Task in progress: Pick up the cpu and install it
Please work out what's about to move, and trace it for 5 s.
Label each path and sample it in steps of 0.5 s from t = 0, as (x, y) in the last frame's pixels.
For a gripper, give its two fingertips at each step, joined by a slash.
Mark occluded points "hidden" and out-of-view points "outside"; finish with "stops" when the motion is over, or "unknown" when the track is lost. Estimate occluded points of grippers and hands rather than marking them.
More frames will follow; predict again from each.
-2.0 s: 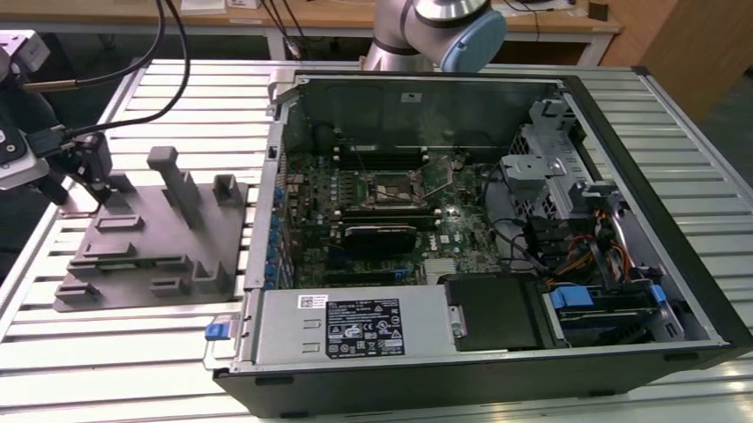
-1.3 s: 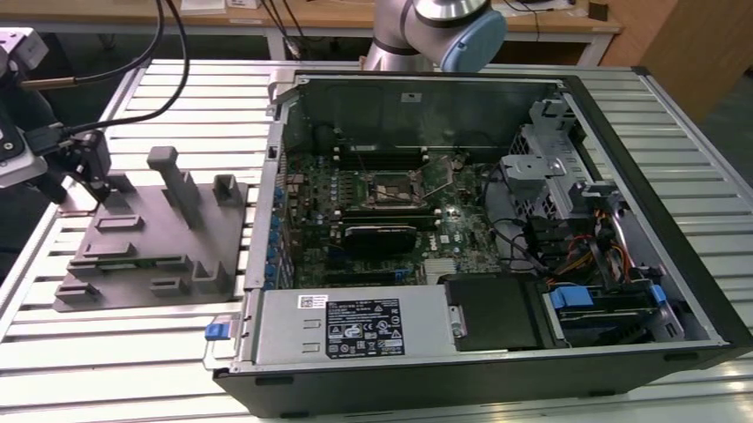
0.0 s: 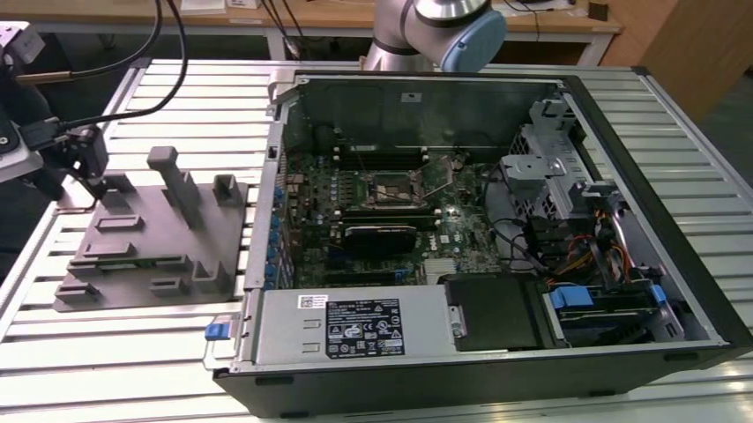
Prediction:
silver square CPU chip: (78, 199) (75, 195) (71, 192) (66, 188) (64, 185) (61, 182) (60, 180) (56, 175) (48, 167) (40, 158) (32, 150)
gripper: (106, 202)/(71, 203) (105, 200)/(69, 201) (102, 197)/(66, 198) (99, 192)/(62, 194) (96, 189)/(59, 190) (95, 187)/(58, 189) (95, 187)/(58, 188) (91, 181)/(53, 182) (84, 173)/(46, 174) (78, 165)/(39, 167) (72, 157)/(31, 159)

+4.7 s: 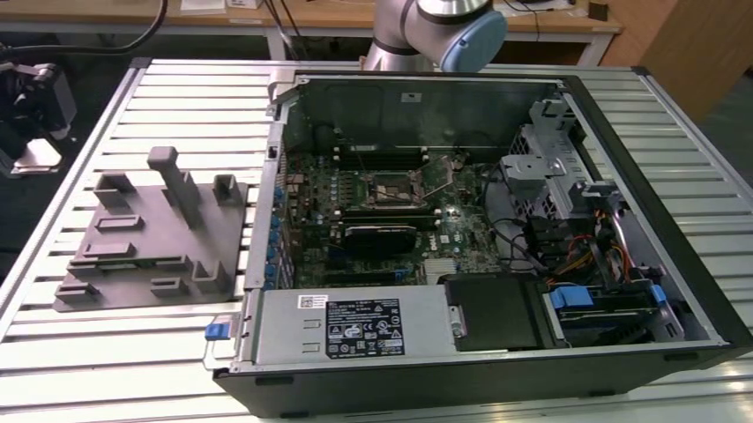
silver square CPU chip: (36, 155) (30, 146) (27, 140) (31, 137) (34, 135) (39, 133) (47, 132) (45, 125) (43, 118) (53, 118) (63, 118)
gripper: (76, 162)/(36, 163) (69, 154)/(28, 155) (62, 145)/(20, 146) (61, 142)/(18, 143) (69, 142)/(26, 143) (80, 141)/(38, 143) (88, 140)/(46, 141) (84, 132)/(40, 133) (84, 127)/(40, 128) (94, 127)/(50, 128) (104, 126)/(61, 128)

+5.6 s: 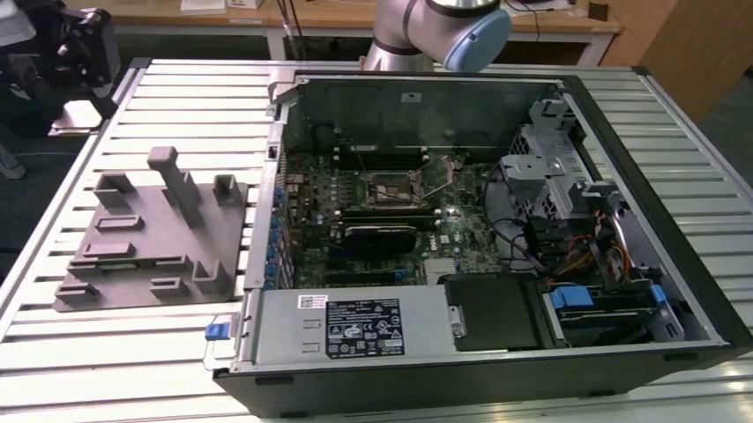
silver square CPU chip: (75, 118) (85, 117) (94, 117) (104, 116) (113, 116) (120, 116) (125, 116) (133, 116) (144, 116) (155, 116) (168, 116)
gripper: (115, 126)/(72, 127) (124, 126)/(81, 127) (131, 126)/(89, 127) (141, 126)/(98, 127) (149, 126)/(107, 127) (154, 126)/(111, 127) (158, 126)/(115, 127) (166, 126)/(123, 127) (175, 125)/(133, 127) (188, 125)/(146, 126) (200, 125)/(158, 126)

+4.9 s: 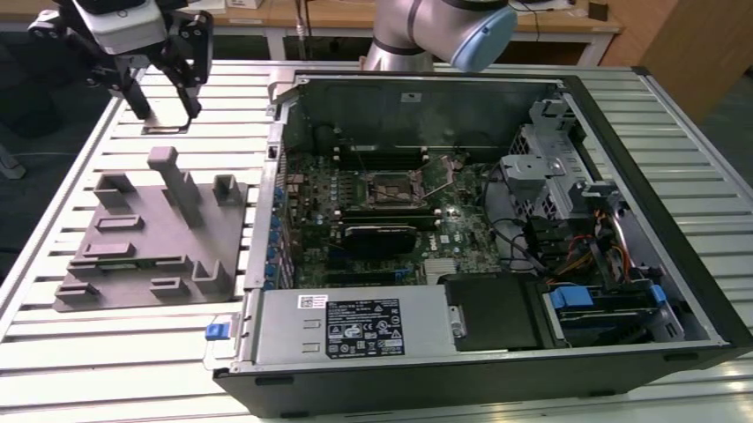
silver square CPU chip: (166, 116) (177, 116) (188, 116) (199, 116) (208, 116) (217, 116) (225, 116) (234, 116) (240, 116) (247, 116) (254, 116)
gripper: (198, 125)/(156, 126) (209, 125)/(167, 126) (219, 125)/(178, 126) (229, 124)/(188, 126) (238, 124)/(197, 125) (246, 124)/(205, 125) (254, 124)/(213, 125) (262, 124)/(221, 125) (267, 124)/(226, 125) (273, 124)/(233, 125) (280, 124)/(239, 125)

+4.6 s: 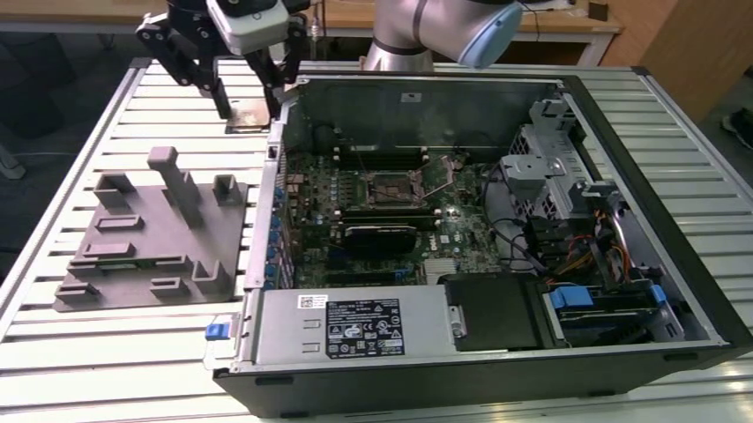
silver square CPU chip: (248, 116) (255, 116) (262, 116) (268, 116) (275, 116) (283, 116) (293, 115) (303, 114) (313, 114) (325, 113) (341, 112)
gripper: (275, 124)/(234, 125) (281, 124)/(240, 125) (288, 124)/(247, 125) (294, 124)/(254, 125) (300, 124)/(260, 125) (307, 124)/(267, 125) (315, 124)/(274, 125) (325, 124)/(285, 125) (334, 123)/(294, 124) (345, 121)/(306, 122) (363, 120)/(324, 121)

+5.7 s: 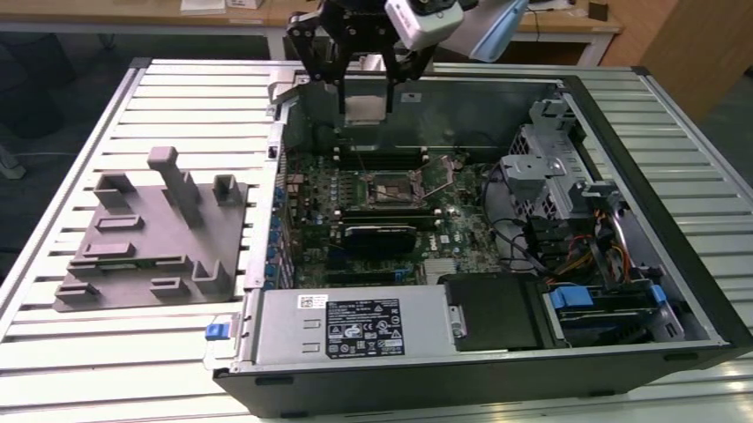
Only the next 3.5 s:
silver square CPU chip: (365, 110) (379, 108) (395, 106) (412, 103) stops
gripper: (385, 118)/(347, 119) (398, 116)/(361, 117) (410, 114)/(372, 115) (427, 111)/(391, 112) (430, 111)/(393, 112) stops

